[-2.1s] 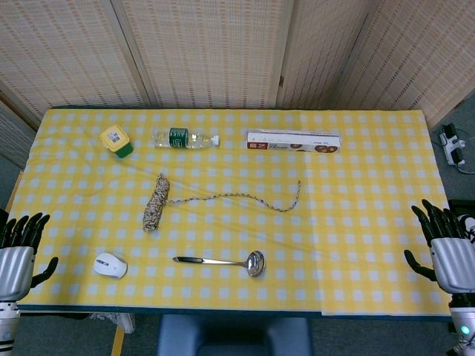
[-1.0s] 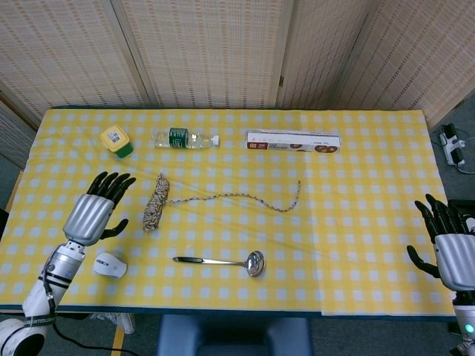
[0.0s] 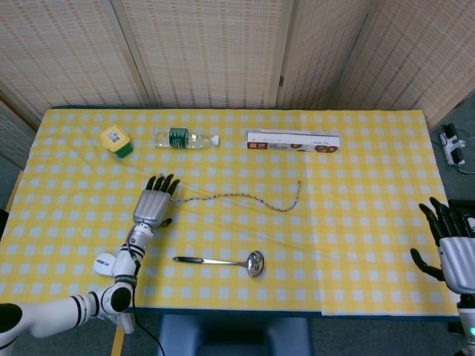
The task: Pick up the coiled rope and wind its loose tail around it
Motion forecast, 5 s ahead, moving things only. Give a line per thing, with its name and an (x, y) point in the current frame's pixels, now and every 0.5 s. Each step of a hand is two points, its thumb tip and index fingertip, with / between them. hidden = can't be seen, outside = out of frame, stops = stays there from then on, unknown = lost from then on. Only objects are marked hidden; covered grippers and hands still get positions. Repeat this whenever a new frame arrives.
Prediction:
left robot hand: (171, 220)/(179, 180) (145, 215)/(149, 177) (147, 212)/(148, 189) (150, 210)/(148, 193) (153, 209)/(152, 196) (160, 210)/(160, 198) (161, 212)/(160, 200) stops
right robot hand: (412, 249)/(420, 204) (411, 250)/(419, 205) (411, 251)/(418, 206) (409, 251)/(417, 206) (395, 245)/(399, 203) (350, 224)/(344, 196) (309, 208)/(303, 190) (292, 210)/(287, 196) (286, 212)/(282, 201) (283, 212)/(280, 204) (283, 210)/(281, 206)

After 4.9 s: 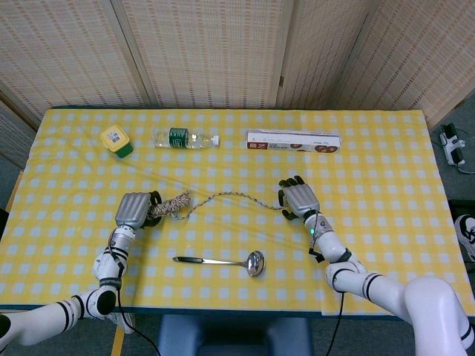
coiled speckled rope: (182, 205) (181, 205) (184, 203) (193, 201) (212, 213) (225, 217) (218, 206) (198, 185) (185, 173) (201, 187) (216, 208)
left robot hand: (160, 215)/(160, 203) (160, 216)/(159, 204) (162, 214)/(161, 202) (176, 211)/(175, 198) (201, 221)/(202, 209) (218, 228)/(219, 214) (216, 215)/(210, 202) (197, 194)/(190, 183) (183, 184)/(175, 171) (197, 201)/(191, 184) (209, 221)/(209, 203)
right robot hand: (283, 211)/(281, 205) (284, 209)/(282, 206) (284, 206)/(283, 202) (280, 200)/(279, 196) (262, 186)/(260, 182) (233, 181)/(231, 178) (222, 194)/(220, 190) (238, 214)/(235, 211) (263, 213)/(261, 209) (253, 197)/(251, 193) (238, 186)/(233, 179)

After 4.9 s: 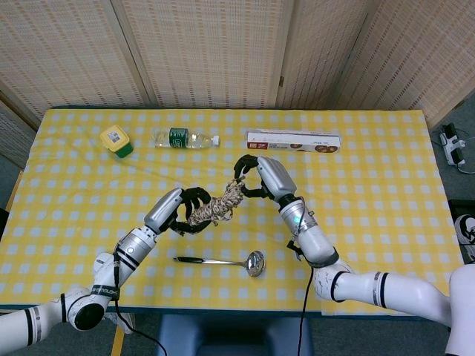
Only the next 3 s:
coiled speckled rope: (216, 206) (215, 216) (203, 205) (198, 192) (191, 183) (186, 183) (175, 183)
left robot hand: (209, 220)/(209, 202) (210, 225)/(212, 208) (200, 214)/(199, 198) (194, 202)/(191, 188) (188, 194)/(183, 180) (183, 195)/(180, 180) (170, 195)/(168, 178)
right robot hand: (242, 187)/(237, 178) (223, 185)/(220, 181) (216, 207)/(213, 203) (225, 216)/(222, 213) (238, 212)/(236, 209) (245, 215)/(241, 177) (302, 222)/(299, 180)

